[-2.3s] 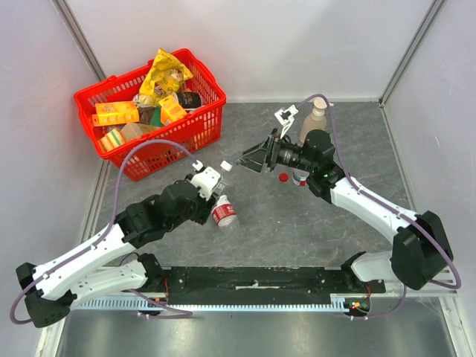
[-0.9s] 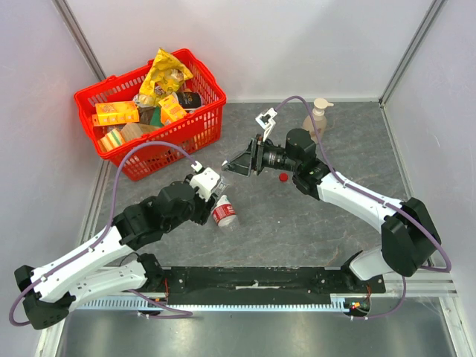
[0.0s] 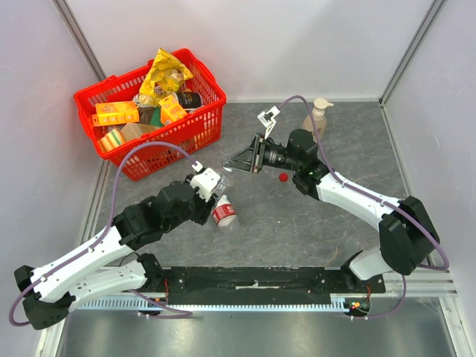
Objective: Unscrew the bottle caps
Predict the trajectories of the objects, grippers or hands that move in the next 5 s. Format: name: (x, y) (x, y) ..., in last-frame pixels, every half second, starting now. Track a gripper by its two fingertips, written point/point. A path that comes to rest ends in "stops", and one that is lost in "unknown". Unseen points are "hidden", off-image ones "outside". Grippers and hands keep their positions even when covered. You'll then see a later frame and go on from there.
clear bottle with blue and white label: (215, 193) (215, 194) (219, 194) (231, 209) (235, 219) (236, 219) (235, 213) (225, 199) (215, 193) stops
white bottle cap with blue top: (228, 167) (228, 168) (233, 167) (243, 181) (250, 193) (250, 193) (248, 188) (238, 172) (227, 166) stops
robot's left gripper: (202, 194)/(215, 205) (203, 195)/(215, 206) (210, 196)/(221, 209) (228, 213)/(234, 228) (234, 224)/(236, 240) (235, 223)/(237, 240) (232, 215)/(237, 231) (215, 201)/(226, 214) (202, 194)/(214, 204) stops
robot's right gripper: (224, 163)/(226, 162) (225, 165)/(226, 163) (230, 166)/(230, 163) (240, 181)/(238, 175) (247, 193)/(243, 186) (247, 197)/(237, 177) (240, 180)/(240, 154) (234, 160)/(245, 146) (226, 160)/(237, 154) (223, 163)/(230, 160) (221, 163)/(226, 161)

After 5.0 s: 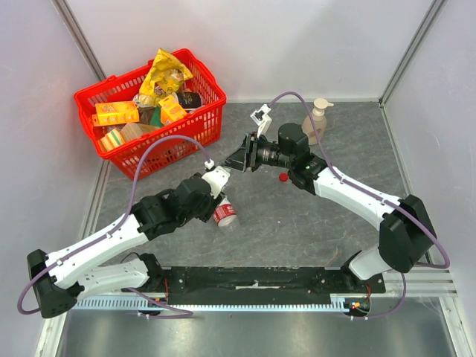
clear bottle with blue and white label: (213, 191) (213, 193) (213, 194) (224, 205) (233, 215) (237, 224) (236, 219) (231, 204) (224, 199) (217, 196) (214, 195)
white bottle cap with blue top: (225, 165) (226, 166) (226, 168) (234, 178) (241, 189) (248, 198) (247, 194) (239, 178) (233, 173) (227, 170) (225, 169)
robot's left gripper: (201, 194)/(213, 204) (200, 195)/(213, 205) (201, 196)/(214, 207) (217, 206)/(227, 218) (226, 221)/(231, 235) (235, 230)/(236, 246) (235, 227)/(238, 242) (225, 208)/(233, 222) (207, 197)/(219, 208) (202, 198)/(215, 208) (202, 198)/(215, 208)
robot's right gripper: (221, 163)/(226, 161) (222, 165)/(225, 164) (222, 167)/(225, 165) (230, 176)/(231, 171) (238, 192)/(236, 185) (246, 202)/(242, 193) (245, 197)/(241, 173) (244, 170)/(254, 146) (232, 162)/(246, 150) (224, 164)/(234, 157) (220, 167)/(226, 161)

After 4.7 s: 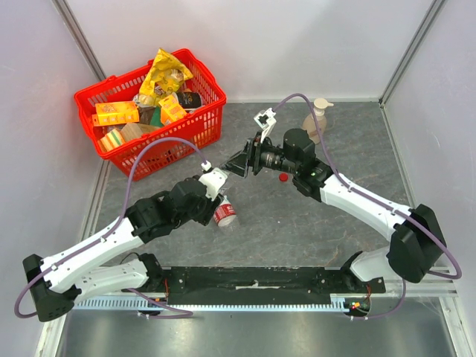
clear bottle with blue and white label: (213, 194) (214, 195) (215, 196) (218, 201) (224, 209) (230, 216) (232, 219) (234, 222) (234, 222) (227, 206) (218, 197)
white bottle cap with blue top: (225, 168) (224, 169) (224, 170) (226, 174) (230, 182) (234, 188) (237, 192) (240, 195) (241, 196) (231, 180) (225, 172)
robot's left gripper: (202, 198)/(215, 208) (202, 198)/(215, 208) (202, 199)/(215, 209) (208, 204)/(220, 215) (218, 212)/(226, 225) (228, 222)/(233, 236) (234, 229)/(236, 245) (235, 229)/(236, 245) (232, 225)/(235, 241) (219, 206)/(228, 220) (206, 199)/(218, 210)
robot's right gripper: (221, 166)/(230, 159) (220, 169)/(225, 165) (219, 169)/(222, 166) (221, 173)/(223, 169) (225, 181)/(225, 176) (230, 191)/(228, 185) (236, 200)/(232, 192) (237, 202)/(230, 187) (237, 198)/(230, 171) (233, 172)/(241, 150) (225, 166)/(236, 151)

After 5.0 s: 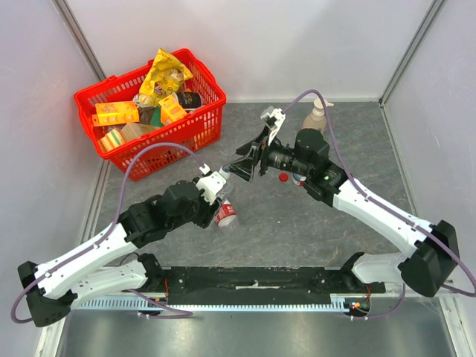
clear bottle with blue and white label: (218, 197) (216, 197) (217, 199) (217, 201) (222, 212) (227, 225) (230, 233) (232, 235) (233, 235) (233, 229) (225, 216)
white bottle cap with blue top: (225, 172) (223, 172) (222, 174) (222, 175) (228, 186) (233, 198) (238, 205) (241, 207) (241, 192) (240, 169) (238, 162)
robot's left gripper: (206, 199)/(218, 210) (205, 199)/(217, 210) (204, 199)/(216, 210) (207, 203)/(218, 214) (217, 218)/(224, 233) (226, 231)/(228, 248) (231, 238)/(230, 255) (235, 241)/(232, 258) (235, 235)/(233, 252) (233, 235)/(233, 251) (224, 220)/(229, 236)
robot's right gripper: (225, 166)/(236, 150) (218, 172)/(225, 162) (218, 172)/(221, 167) (217, 175)/(219, 170) (221, 191)/(220, 184) (230, 203)/(225, 195) (237, 210)/(231, 201) (238, 212)/(233, 202) (238, 203)/(233, 193) (235, 170)/(235, 162) (234, 162)/(237, 156)

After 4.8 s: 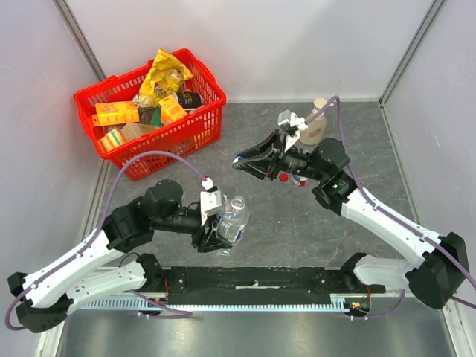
clear bottle with blue and white label: (232, 224) (216, 207) (205, 203) (200, 201) (200, 201) (200, 200) (200, 201) (211, 206) (213, 209) stops
white bottle cap with blue top: (239, 161) (237, 164) hidden hidden (235, 181) (235, 181) (235, 181) (235, 181) (235, 181) hidden hidden
robot's left gripper: (230, 229)/(232, 245) (217, 208)/(224, 224) (212, 204)/(220, 219) (202, 201)/(211, 215) (203, 201)/(213, 215) (201, 199)/(211, 213) (202, 201)/(212, 215) (212, 208)/(220, 223) (213, 209)/(221, 225) (213, 210)/(221, 226) (208, 202)/(222, 227)
robot's right gripper: (234, 162)/(236, 155) (235, 163)/(239, 158) (238, 175)/(243, 171) (243, 178)/(249, 176) (236, 177)/(255, 169) (227, 164)/(246, 149) (229, 187)/(229, 161) (225, 196)/(217, 170) (212, 200)/(205, 179) (206, 197)/(203, 187) (205, 198)/(203, 189)

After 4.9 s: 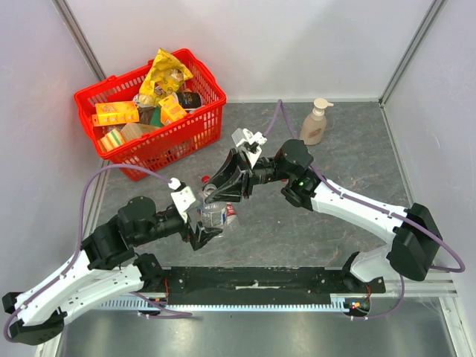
clear bottle with blue and white label: (213, 210) (217, 205) (226, 190) (247, 174) (251, 163) (254, 159) (258, 161) (257, 163) stops
robot's left gripper: (209, 203)/(223, 228) (195, 194)/(214, 217) (191, 192)/(210, 214) (193, 192)/(213, 214) (196, 193)/(215, 214) (198, 194)/(216, 216) (199, 195)/(217, 218) (199, 196)/(217, 218) (202, 196)/(222, 215) (210, 200)/(234, 209) (207, 209)/(232, 208)
robot's right gripper: (205, 198)/(202, 189) (205, 192)/(205, 183) (212, 172)/(216, 165) (239, 153)/(245, 149) (247, 140)/(254, 136) (249, 137)/(257, 135) (254, 143)/(262, 141) (251, 148)/(267, 143) (245, 144)/(267, 134) (259, 135)/(283, 125) (260, 138)/(284, 128)

